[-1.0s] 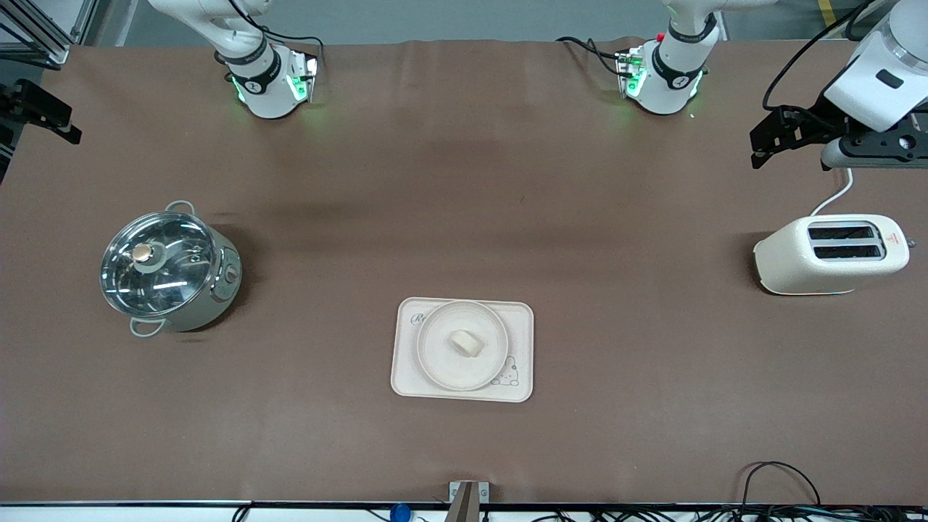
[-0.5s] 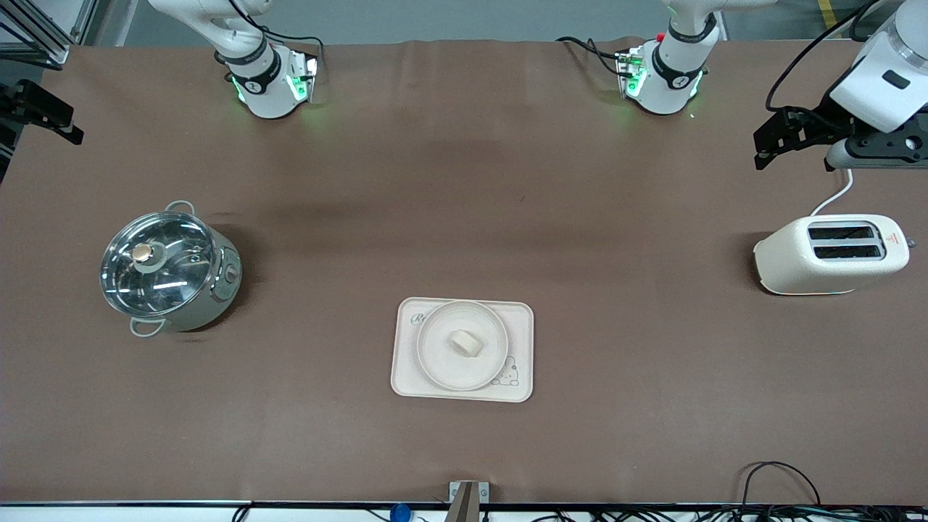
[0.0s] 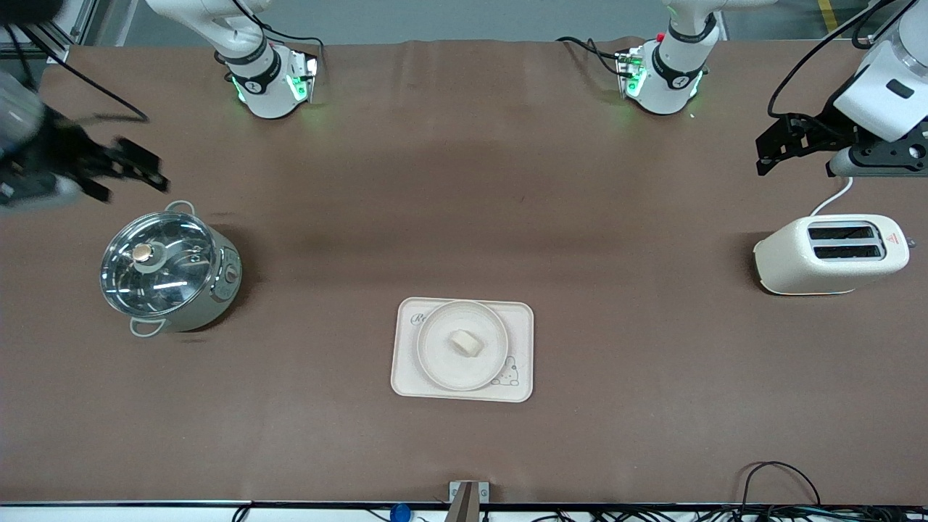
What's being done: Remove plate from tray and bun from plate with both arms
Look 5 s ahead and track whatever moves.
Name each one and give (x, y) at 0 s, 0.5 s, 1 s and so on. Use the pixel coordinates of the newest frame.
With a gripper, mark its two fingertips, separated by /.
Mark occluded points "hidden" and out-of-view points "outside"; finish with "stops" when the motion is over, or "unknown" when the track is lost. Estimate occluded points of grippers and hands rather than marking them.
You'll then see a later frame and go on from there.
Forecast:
round cream plate: (463, 345) (463, 345) (463, 345) (463, 345) (463, 331) (466, 296) (468, 261) (470, 239) stops
small white bun: (465, 342) (465, 342) (465, 342) (465, 342) (467, 326) (471, 288) (475, 249) (477, 225) (477, 225) hidden hidden
robot's left gripper: (761, 171)/(825, 172) (760, 174)/(823, 175) (757, 178)/(820, 179) (755, 182)/(817, 183) (754, 183)/(816, 184) (751, 183)/(813, 184) (742, 183)/(804, 185) (659, 218)/(713, 213) (539, 245)/(582, 228) (479, 245)/(512, 221) (465, 244)/(490, 220)
robot's right gripper: (113, 197)/(166, 188) (301, 286)/(340, 279) (379, 315)/(413, 312) (411, 326)/(438, 326) (426, 336)/(428, 336) (432, 308)/(433, 308) (431, 246)/(434, 245) (407, 254)/(429, 247) (241, 294)/(276, 287) (34, 227)/(90, 220) outside/(51, 135)

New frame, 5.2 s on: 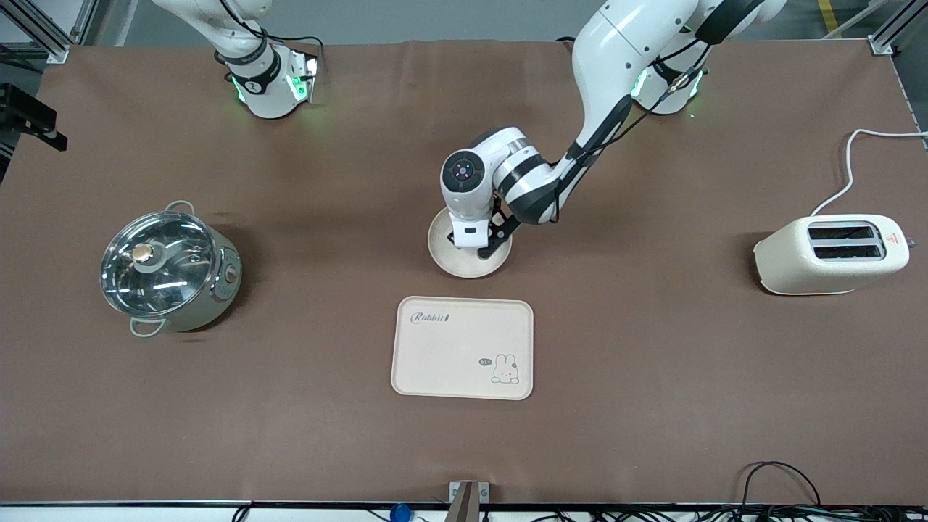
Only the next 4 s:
robot's left gripper: (464, 242)/(486, 219) (473, 235)/(481, 227) (476, 247)/(478, 246) (580, 317)/(582, 315) (649, 331)/(650, 329) (657, 336)/(672, 322) (677, 341)/(716, 316) (749, 281)/(809, 268) (773, 201)/(840, 199)
robot's right gripper: outside/(62, 144) (12, 167)/(76, 161) (22, 162)/(77, 161) (18, 160)/(79, 160) (20, 154)/(81, 156) (12, 159)/(72, 164) (21, 163)/(80, 170) (28, 165)/(86, 171) (29, 163)/(87, 170)

